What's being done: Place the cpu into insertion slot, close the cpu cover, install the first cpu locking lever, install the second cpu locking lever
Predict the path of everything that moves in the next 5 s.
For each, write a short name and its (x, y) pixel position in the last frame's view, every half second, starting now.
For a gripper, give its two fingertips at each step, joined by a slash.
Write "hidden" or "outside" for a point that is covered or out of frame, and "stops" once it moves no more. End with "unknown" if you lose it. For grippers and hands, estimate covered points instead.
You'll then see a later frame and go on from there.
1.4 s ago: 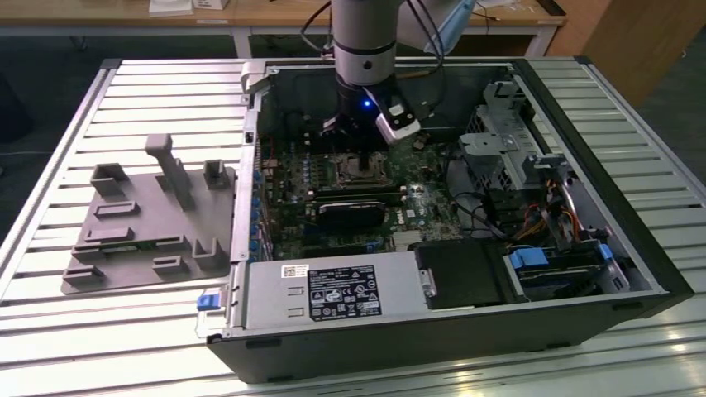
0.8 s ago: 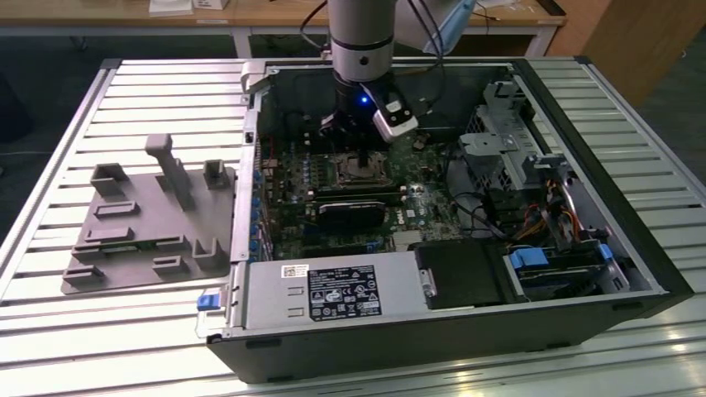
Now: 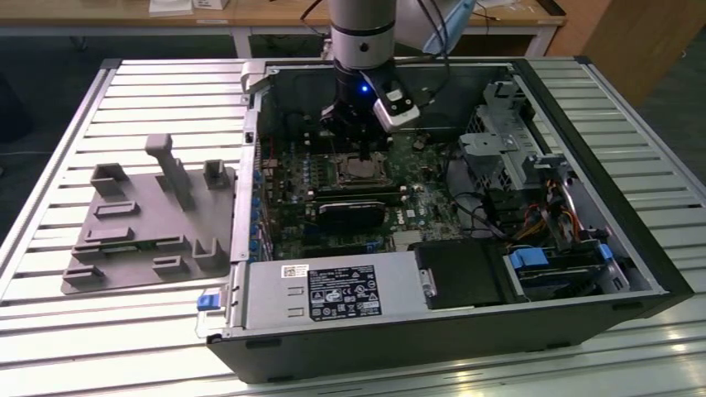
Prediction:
gripper: (365, 162)/(365, 162) (366, 157)/(366, 157) (366, 157)/(366, 157) (366, 157)/(366, 157) (366, 157)/(366, 157) (362, 157)/(362, 157) (353, 157)/(353, 157) (342, 158)/(342, 158) (333, 158)/(333, 158) (328, 155)/(328, 155) (325, 148)/(325, 148)

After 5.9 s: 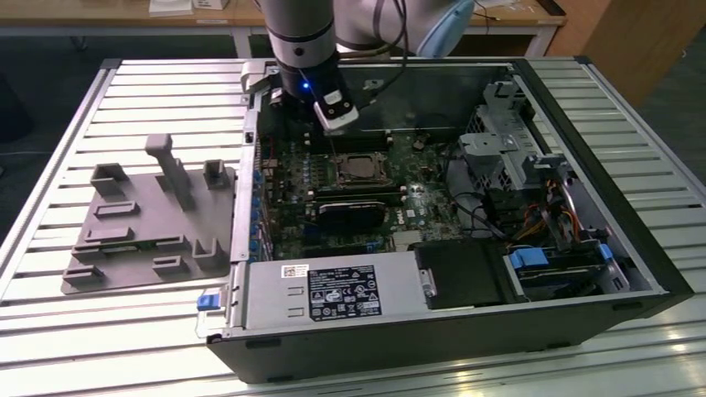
first metal cpu locking lever: (333, 146) (335, 144) (344, 144) (354, 147) stops
gripper: (322, 138)/(322, 138) (329, 138)/(329, 138) (342, 137)/(341, 137) (350, 137)/(350, 137) (352, 139)/(352, 139) (354, 140)/(354, 140) (355, 143)/(355, 143) (359, 145)/(359, 145) stops

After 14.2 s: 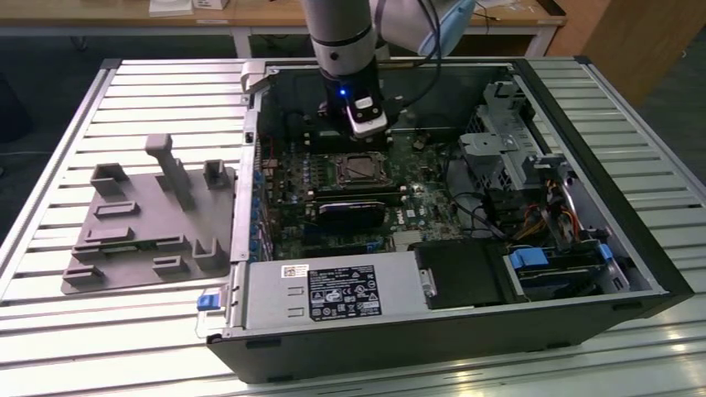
gripper: (365, 154)/(365, 154) (366, 158)/(366, 158) (367, 164)/(366, 164) (367, 168)/(367, 168) (365, 170)/(365, 170) (365, 170)/(365, 170) (365, 165)/(365, 165) stops

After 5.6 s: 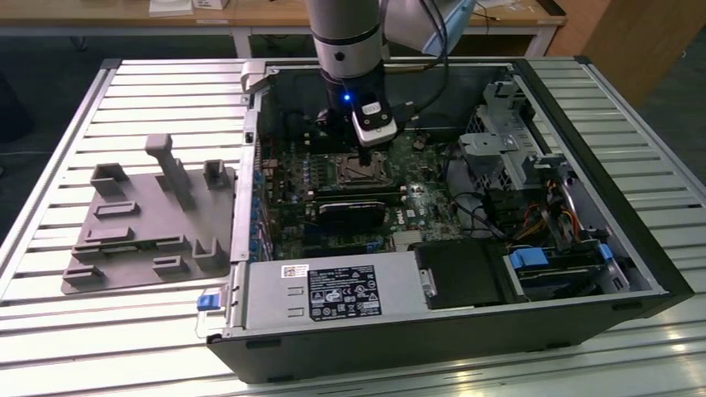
gripper: (367, 167)/(367, 167) (367, 169)/(367, 169) (368, 172)/(367, 172) (368, 176)/(368, 176) (368, 180)/(368, 180) (367, 181)/(366, 181) (363, 182)/(363, 182) (356, 183)/(356, 183) stops

